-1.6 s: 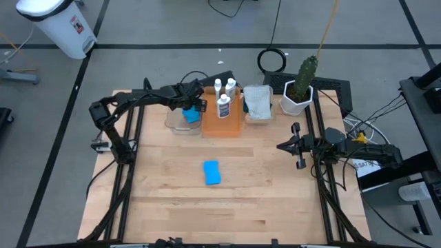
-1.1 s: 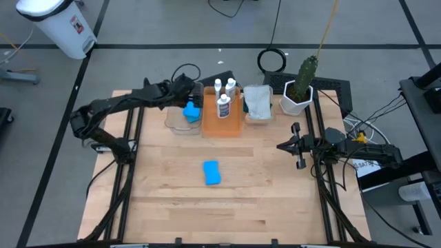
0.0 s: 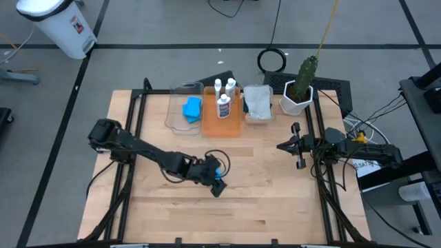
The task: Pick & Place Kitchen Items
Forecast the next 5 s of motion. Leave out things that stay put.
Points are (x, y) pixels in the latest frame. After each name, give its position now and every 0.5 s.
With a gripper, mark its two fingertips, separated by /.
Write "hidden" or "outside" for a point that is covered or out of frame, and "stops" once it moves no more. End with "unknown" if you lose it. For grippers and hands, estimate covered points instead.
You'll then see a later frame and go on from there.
blue sponge: (212, 172) (212, 172) (212, 172) (210, 174) (203, 175) (201, 176) (201, 176) (202, 176) (202, 176) (202, 173) (196, 131)
robot's left gripper: (219, 174)/(227, 184) (201, 179)/(214, 186) (203, 169)/(217, 173) (214, 177)/(226, 181) (202, 177)/(216, 181) (190, 175)/(205, 177) (192, 174)/(207, 175) (196, 176)/(211, 176) (197, 177)/(211, 179) (197, 174)/(204, 176) (197, 143)/(203, 144)

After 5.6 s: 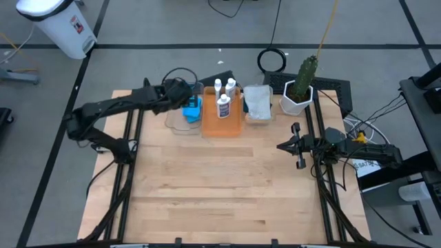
robot's left gripper: (181, 98)/(187, 98) (188, 104)/(196, 104) (186, 98)/(198, 99) (180, 93)/(186, 94) (168, 115)/(173, 123) (185, 138)/(180, 154) (172, 136)/(165, 152) (171, 133)/(168, 148) (171, 134)/(168, 149) (174, 137)/(172, 152) (174, 137)/(172, 152)

